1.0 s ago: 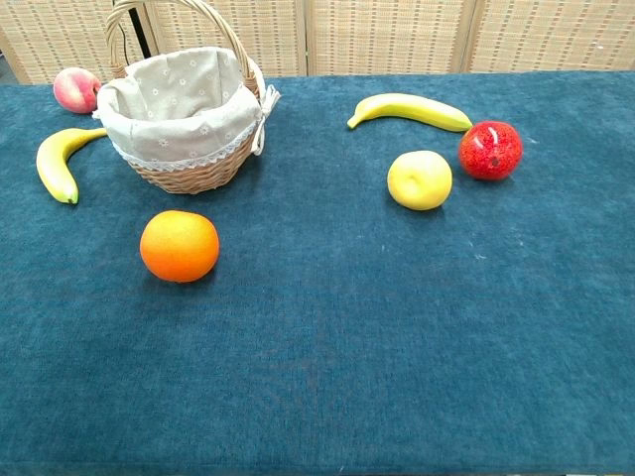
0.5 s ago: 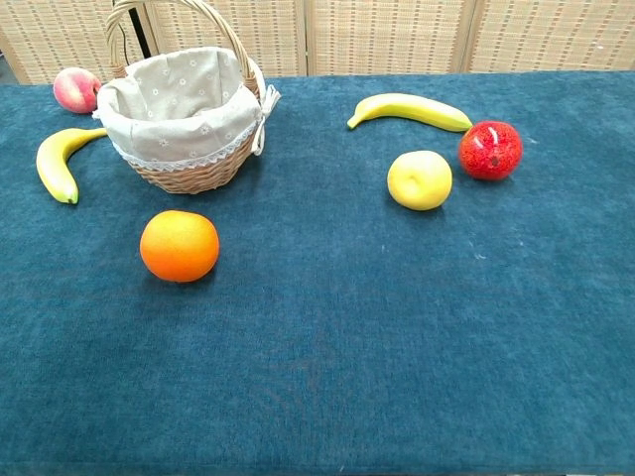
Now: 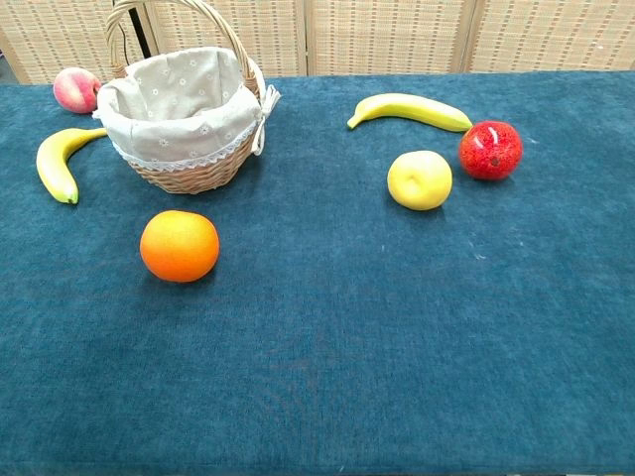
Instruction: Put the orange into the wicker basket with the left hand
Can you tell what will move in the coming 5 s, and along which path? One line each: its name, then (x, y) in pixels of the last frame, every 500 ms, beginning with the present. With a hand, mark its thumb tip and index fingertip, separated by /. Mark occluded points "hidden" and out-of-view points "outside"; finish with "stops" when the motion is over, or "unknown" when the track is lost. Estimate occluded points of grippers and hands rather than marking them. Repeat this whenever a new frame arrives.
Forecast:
orange: (180, 246) (180, 246) (180, 246) (180, 246) (176, 241) (142, 199) (42, 89) (35, 83) (72, 73) (94, 75) (148, 112)
left hand: outside (73, 258)/(124, 118) (123, 281)/(176, 152) (151, 295)/(199, 189) (178, 285)/(212, 216) (153, 243)/(177, 171) (61, 145)/(78, 57) (53, 132)/(67, 57) (91, 119)/(105, 48) (111, 118)/(127, 52) (110, 122)/(136, 33)

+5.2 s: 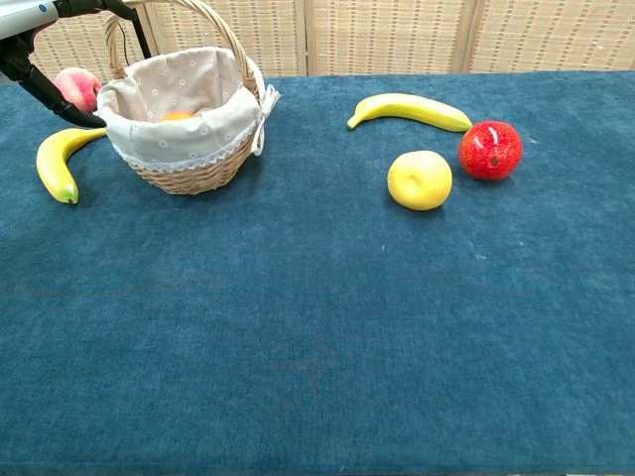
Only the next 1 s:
orange: (180, 136) (186, 126) (187, 125)
left hand: (105, 124)/(137, 18) (29, 134)/(59, 5) outside

